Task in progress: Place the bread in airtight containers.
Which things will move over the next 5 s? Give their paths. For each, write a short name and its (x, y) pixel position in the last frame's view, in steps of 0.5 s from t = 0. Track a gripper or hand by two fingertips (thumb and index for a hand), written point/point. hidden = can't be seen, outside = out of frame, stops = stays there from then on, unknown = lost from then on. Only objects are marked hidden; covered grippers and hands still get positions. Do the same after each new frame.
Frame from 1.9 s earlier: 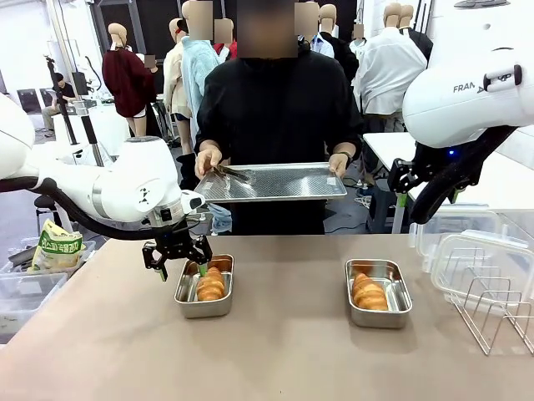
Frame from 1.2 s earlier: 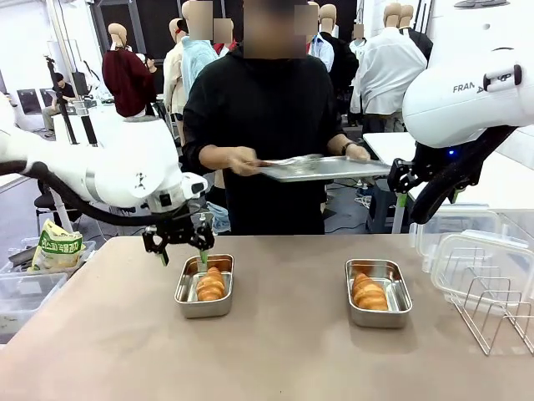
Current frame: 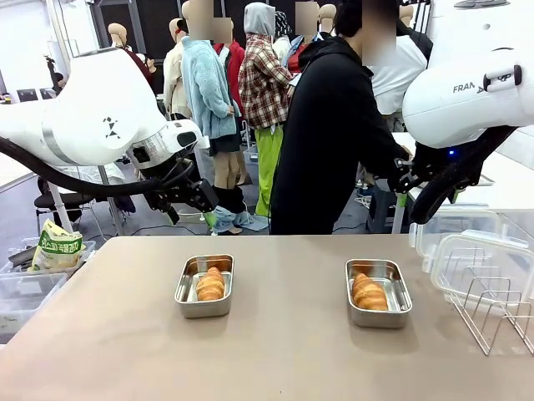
hand on the left: outside (360, 190)/(360, 185) (249, 237)/(244, 247) (247, 237)/(242, 247) (244, 237)/(239, 247) (241, 237)/(236, 247) (238, 237)/(233, 247) (235, 236)/(230, 246) stops
hand on the right: outside outside (342, 229)/(345, 235) (339, 230)/(343, 235) (337, 230)/(341, 236) (334, 231)/(339, 237) (332, 232)/(336, 238) (329, 232)/(334, 238) stops
robot's right gripper: (449, 202)/(403, 204) (449, 202)/(403, 204) (463, 192)/(418, 192) (463, 191)/(418, 192) (463, 190)/(419, 191) (450, 204)/(408, 207) (439, 198)/(412, 211) (462, 197)/(465, 217) (467, 196)/(471, 216) (481, 227)/(497, 244) (488, 224)/(508, 242)

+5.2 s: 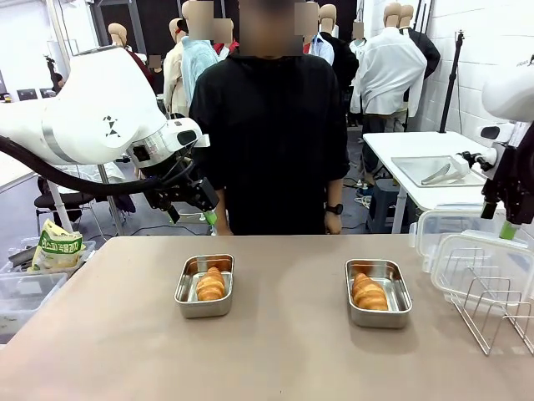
clear plastic lid: (485, 269) (485, 269) (485, 269) (485, 269) (484, 264) (483, 257) (482, 249) (452, 214) (413, 172) (375, 130) (365, 123)
robot's right gripper: (485, 218)/(502, 237) (469, 225)/(477, 243) (471, 244)/(480, 260) (474, 246)/(482, 261) (476, 254)/(480, 262) (479, 259)/(480, 260) (478, 243)/(479, 244) (491, 204)/(493, 206) (439, 147)/(440, 148) (371, 110)/(372, 112) (361, 118)/(362, 121)

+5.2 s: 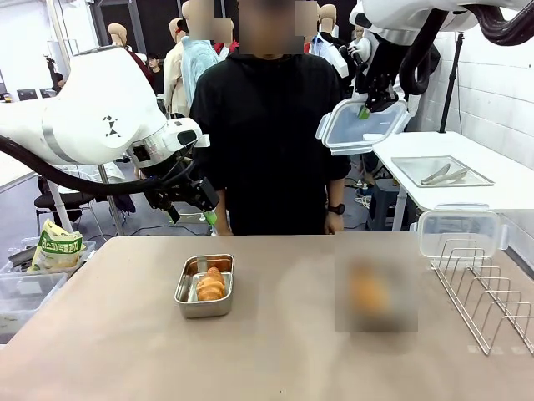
clear plastic lid: (364, 124) (364, 124) (364, 124) (364, 124) (364, 124) (364, 125) (362, 127) (359, 129) (357, 131) (366, 196) (379, 283)
hand on the left: (233, 236)/(228, 246) (282, 193)/(282, 202) (324, 123)/(336, 130) (325, 123)/(336, 129) (325, 123)/(336, 129) (326, 125)/(337, 130) (325, 127)/(336, 133) (323, 129)/(334, 135) (321, 131)/(332, 138) (347, 205)/(360, 216) (383, 302)/(399, 319)
hand on the right: (325, 230)/(331, 236) (339, 177)/(338, 193) (401, 119)/(388, 127) (401, 119)/(387, 127) (401, 119)/(387, 126) (401, 119)/(387, 127) (399, 120)/(385, 128) (397, 122)/(383, 130) (395, 123)/(381, 131) (385, 179)/(387, 184) (373, 255)/(399, 257)
robot's right gripper: (360, 116)/(362, 118) (360, 116)/(362, 118) (360, 116)/(362, 118) (360, 116)/(362, 118) (361, 115)/(362, 118) (360, 114)/(364, 119) (357, 106)/(370, 124) (356, 106)/(373, 129) stops

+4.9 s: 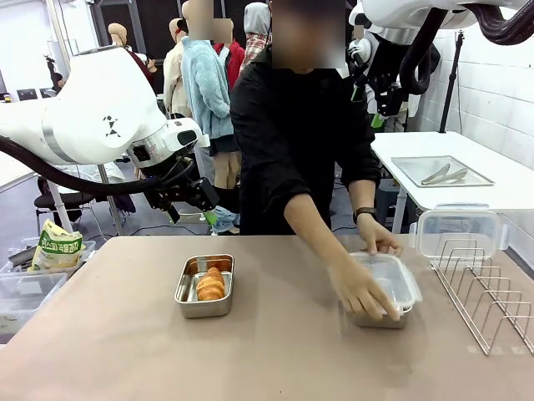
hand on the left: (382, 302)/(399, 318) (386, 302)/(398, 322) (363, 280)/(354, 296) (354, 275)/(348, 291) (384, 300)/(382, 316) (313, 239)/(310, 253) (255, 215)/(253, 225) (244, 237)/(239, 246) stops
hand on the right: (372, 253)/(397, 254) (377, 260)/(406, 267) (389, 274)/(411, 282) (375, 268)/(399, 279) (363, 262)/(374, 271) (353, 239)/(358, 246) (349, 230)/(353, 236) (341, 231)/(345, 236) (335, 230)/(339, 236) stops
robot's right gripper: (357, 102)/(374, 125) (357, 102)/(374, 125) (357, 102)/(374, 125) (359, 105)/(376, 128) (423, 137)/(450, 150) (432, 155)/(458, 167) (427, 156)/(451, 167) (437, 181)/(456, 192) (447, 188)/(466, 198) (448, 192)/(465, 205) (446, 206)/(463, 220)

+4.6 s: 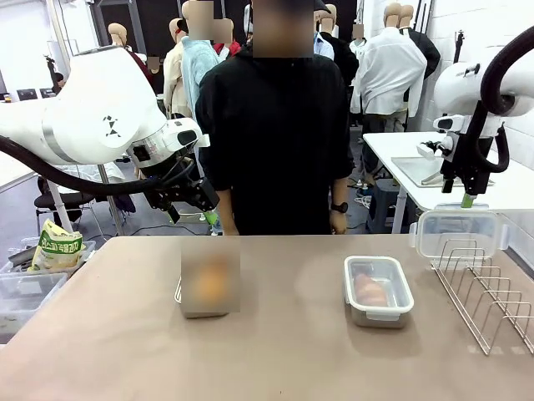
clear plastic lid: (459, 235) (459, 235) (459, 235) (459, 235) (458, 231) (461, 205) (453, 164) (397, 126) (382, 104) stops
hand on the left: (239, 236)/(234, 246) (239, 236)/(234, 246) (239, 236)/(234, 246) (238, 236)/(233, 246) (237, 236)/(232, 246) (237, 236)/(232, 246) (237, 236)/(232, 246) (239, 236)/(234, 246) (246, 228)/(242, 238) (279, 188)/(281, 197) (316, 145)/(322, 154)
hand on the right: (331, 229)/(336, 235) (331, 229)/(336, 235) (330, 229)/(335, 235) (329, 229)/(334, 235) (329, 229)/(334, 235) (330, 229)/(335, 235) (330, 229)/(335, 235) (330, 229)/(335, 235) (335, 218)/(340, 226) (364, 169)/(364, 180) (392, 123)/(387, 136)
robot's right gripper: (447, 194)/(464, 207) (446, 209)/(464, 224) (449, 220)/(462, 230) (453, 224)/(458, 228) (455, 225)/(457, 226) (458, 197)/(460, 198) (449, 154)/(451, 156) (391, 111)/(393, 113) (384, 96)/(386, 98) stops

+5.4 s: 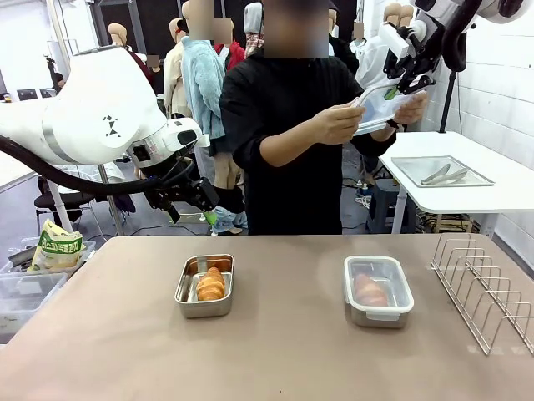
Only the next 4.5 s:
clear plastic lid: (384, 106) (384, 106) (384, 106) (384, 105) (378, 110) (377, 110) (377, 109) (377, 109) (374, 113) (294, 175)
hand on the left: (355, 101)/(365, 109) (355, 101)/(365, 109) (356, 101)/(366, 109) (356, 102)/(366, 109) (352, 107)/(361, 115) (350, 106)/(360, 115) (350, 106)/(360, 114) (350, 105)/(360, 114) (347, 106)/(356, 118) (268, 171)/(267, 186)
hand on the right: (413, 96)/(400, 106) (413, 96)/(400, 105) (413, 96)/(400, 105) (412, 96)/(400, 105) (407, 101)/(395, 111) (406, 102)/(393, 111) (405, 102)/(392, 111) (405, 102)/(391, 111) (400, 107)/(387, 116) (324, 164)/(321, 178)
robot's right gripper: (385, 97)/(387, 100) (385, 97)/(387, 99) (385, 97)/(387, 99) (382, 92)/(389, 101) (379, 82)/(397, 103) (378, 88)/(400, 112) stops

